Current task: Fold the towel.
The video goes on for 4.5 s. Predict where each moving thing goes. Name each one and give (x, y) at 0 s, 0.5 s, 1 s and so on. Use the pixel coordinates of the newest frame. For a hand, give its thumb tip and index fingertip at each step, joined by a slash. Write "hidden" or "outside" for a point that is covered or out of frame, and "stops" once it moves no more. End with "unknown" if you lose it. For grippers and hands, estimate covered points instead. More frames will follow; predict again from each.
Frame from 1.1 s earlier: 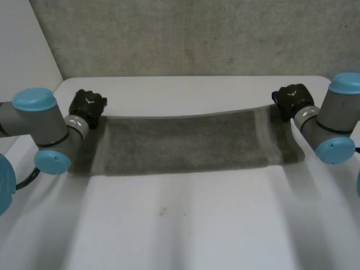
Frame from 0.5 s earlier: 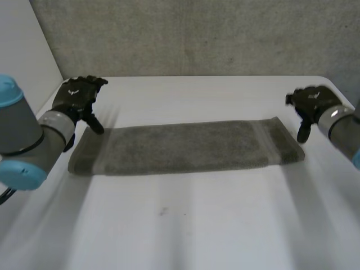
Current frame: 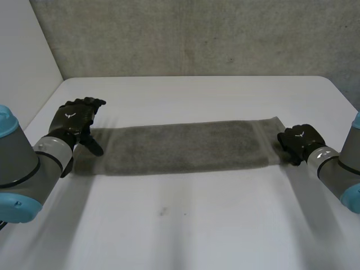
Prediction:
gray towel: (186, 148) (255, 160) (224, 160) (209, 159) (208, 159) (208, 160) (196, 158) (181, 160) (176, 164) (176, 163)
left robot hand: (101, 154)/(105, 103) (100, 155)/(105, 104) (100, 156)/(105, 104) (110, 157)/(117, 105) (127, 160)/(137, 108) (143, 163)/(157, 110) (138, 155)/(149, 100) (126, 144)/(132, 87) (134, 159)/(138, 104) (146, 184)/(150, 134)
right robot hand: (293, 161)/(281, 142) outside (238, 159)/(223, 139) (188, 179)/(172, 160) (221, 181)/(209, 159) (255, 183)/(245, 158) (228, 161)/(217, 139) (186, 148)/(169, 123) (189, 168)/(168, 131) (196, 178)/(180, 135)

